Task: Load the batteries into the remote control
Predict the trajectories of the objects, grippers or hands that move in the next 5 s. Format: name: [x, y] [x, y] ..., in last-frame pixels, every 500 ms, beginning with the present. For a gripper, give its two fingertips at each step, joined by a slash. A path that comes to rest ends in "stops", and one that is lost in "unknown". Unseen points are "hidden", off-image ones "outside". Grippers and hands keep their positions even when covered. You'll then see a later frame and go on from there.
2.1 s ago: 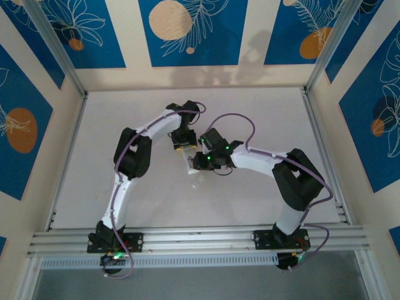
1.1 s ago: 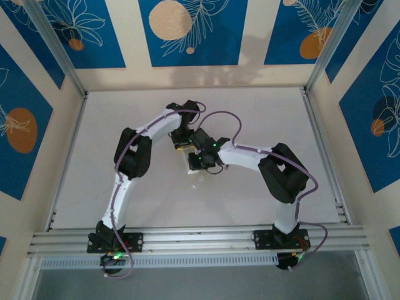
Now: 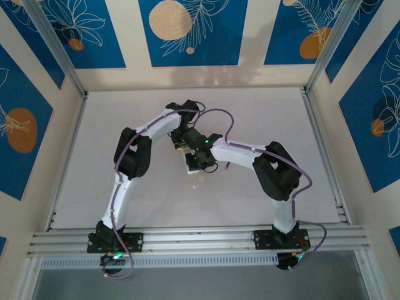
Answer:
robot's left gripper: [183, 149]/[191, 148] [183, 149]/[192, 148] [183, 149]/[192, 148] [183, 149]/[191, 148] [183, 149]/[192, 148] [183, 150]/[192, 148] [182, 149]/[193, 146] [165, 126]/[180, 119] [151, 134]/[166, 126] [152, 139]/[166, 131] [154, 139]/[168, 132]
robot's right gripper: [194, 166]/[196, 166] [194, 166]/[197, 165] [192, 156]/[196, 156] [187, 157]/[191, 156] [189, 163]/[193, 162] [190, 166]/[193, 165] [191, 166]/[194, 165] [190, 166]/[194, 165] [191, 165]/[193, 165] [208, 159]/[211, 159] [214, 169]/[220, 170]

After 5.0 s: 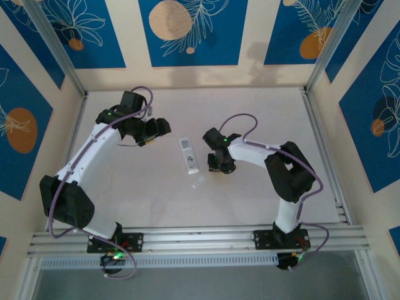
black and copper battery: hidden [228, 165] [229, 166] [215, 164] [195, 162] [199, 152] [210, 146] [211, 144] [209, 140] [198, 148] [196, 156]
robot's left gripper: [154, 139]/[168, 132] [154, 139]/[168, 132] [154, 139]/[168, 132] [157, 138]/[171, 131] [154, 134]/[169, 128] [158, 136]/[172, 130] [201, 147]/[207, 149] [213, 149]/[216, 150] [209, 146]/[209, 146] [199, 150]/[199, 150] [193, 158]/[193, 158]
robot's right gripper: [214, 169]/[220, 169] [229, 159]/[235, 160] [228, 163]/[231, 164] [213, 152]/[215, 152] [195, 155]/[197, 154] [193, 153]/[195, 153] [214, 136]/[216, 138] [213, 139]/[214, 140] [217, 139]/[221, 143] [227, 137]/[233, 140] [210, 148]/[215, 151]

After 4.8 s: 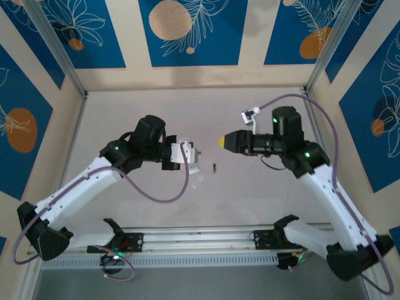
black and copper battery: [196, 153] [198, 161] [199, 159] [199, 159] [196, 146] [193, 154] [190, 162] hidden hidden hidden hidden
robot's left gripper: [194, 155]/[194, 155] [196, 160]/[196, 160] [198, 155]/[198, 155] [199, 152]/[198, 156] [157, 112]/[176, 126] [144, 138]/[163, 132] [145, 139]/[164, 133] stops
robot's right gripper: [219, 142]/[225, 143] [201, 152]/[205, 154] [198, 156]/[201, 158] [199, 157]/[200, 158] [198, 148]/[199, 148] [193, 160]/[194, 159] [186, 153]/[187, 153] [186, 155]/[188, 155] [187, 160]/[191, 159] [189, 160]/[193, 160] [187, 146]/[190, 145]

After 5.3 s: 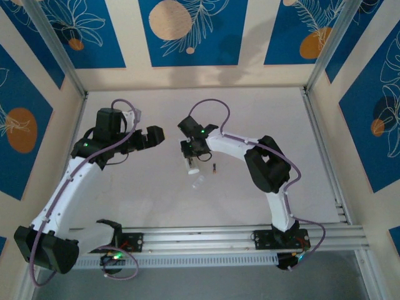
robot's left gripper: [145, 141]/[163, 135] [144, 141]/[162, 136] [144, 142]/[162, 136] [145, 142]/[163, 136] [154, 141]/[169, 135] [181, 142]/[195, 139] [178, 150]/[192, 148] [181, 151]/[192, 148] stops
robot's right gripper: [187, 153]/[190, 152] [187, 155]/[189, 154] [186, 155]/[189, 155] [188, 155]/[191, 155] [188, 154]/[191, 154] [200, 150]/[203, 150] [195, 151]/[198, 151] [190, 158]/[193, 158] [189, 156]/[192, 156] stops

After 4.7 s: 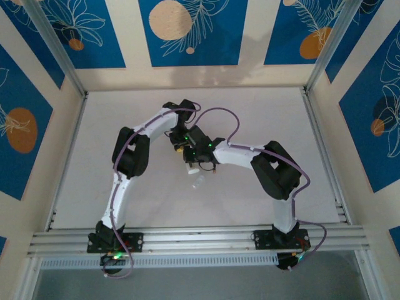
robot's left gripper: [183, 151]/[191, 148] [183, 151]/[191, 148] [183, 151]/[191, 148] [183, 151]/[191, 148] [183, 150]/[191, 148] [181, 150]/[193, 147] [176, 125]/[196, 120] [159, 133]/[181, 129] [159, 134]/[180, 130] [162, 137]/[183, 132] [162, 137]/[183, 131]
robot's right gripper: [186, 156]/[189, 156] [188, 158]/[190, 157] [188, 158]/[190, 157] [189, 159]/[190, 158] [188, 160]/[191, 160] [195, 155]/[199, 155] [222, 168]/[227, 169] [209, 166]/[214, 167] [208, 169]/[213, 168] [217, 165]/[223, 165] [218, 168]/[220, 167]

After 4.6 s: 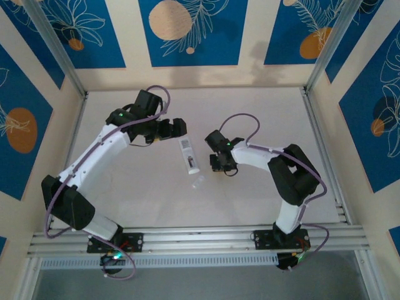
black and copper battery: hidden hidden [202, 148] [201, 148] [201, 148] [202, 145] [202, 144] [202, 143] [203, 142] [200, 146] [192, 158]
robot's left gripper: [162, 136]/[183, 131] [164, 137]/[183, 131] [196, 138]/[202, 135] [199, 143]/[204, 141] [203, 145]/[207, 143] [204, 143]/[205, 142] [201, 140]/[201, 139] [201, 139]/[202, 138] [202, 138]/[202, 138] [176, 130]/[191, 118] [174, 146]/[191, 141]
robot's right gripper: [217, 167]/[222, 167] [216, 167]/[218, 167] [202, 150]/[203, 150] [201, 148]/[203, 148] [202, 147]/[204, 147] [201, 147]/[205, 146] [203, 146]/[207, 144] [201, 148]/[205, 147] [203, 145]/[205, 144] [201, 150]/[203, 149] [195, 162]/[197, 162]

